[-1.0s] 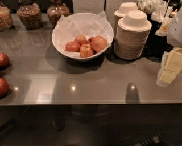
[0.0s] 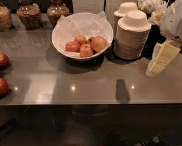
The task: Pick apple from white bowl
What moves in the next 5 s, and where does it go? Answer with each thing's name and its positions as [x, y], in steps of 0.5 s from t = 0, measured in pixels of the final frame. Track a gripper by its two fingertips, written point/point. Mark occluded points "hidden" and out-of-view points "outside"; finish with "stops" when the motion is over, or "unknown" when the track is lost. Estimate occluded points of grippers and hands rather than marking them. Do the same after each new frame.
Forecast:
robot gripper with yellow fingers: [150, 75]/[148, 21] [131, 61]/[128, 8] [115, 53]/[111, 5] [105, 49]/[101, 5] [99, 48]/[100, 6] [94, 47]/[98, 8] [94, 48]/[99, 12] [94, 49]/[101, 18] [97, 49]/[105, 23] [99, 51]/[107, 26] [98, 51]/[106, 29]

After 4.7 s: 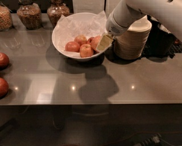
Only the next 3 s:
large red-yellow apple: [99, 44] [99, 44] [99, 44] [99, 43] [100, 43] [97, 41] [94, 37]
robot gripper with yellow fingers: [99, 51]/[107, 28] [98, 51]/[106, 30] [97, 51]/[105, 32] [96, 52]/[103, 33] [95, 52]/[102, 35] [93, 50]/[99, 34] [90, 47]/[96, 29]

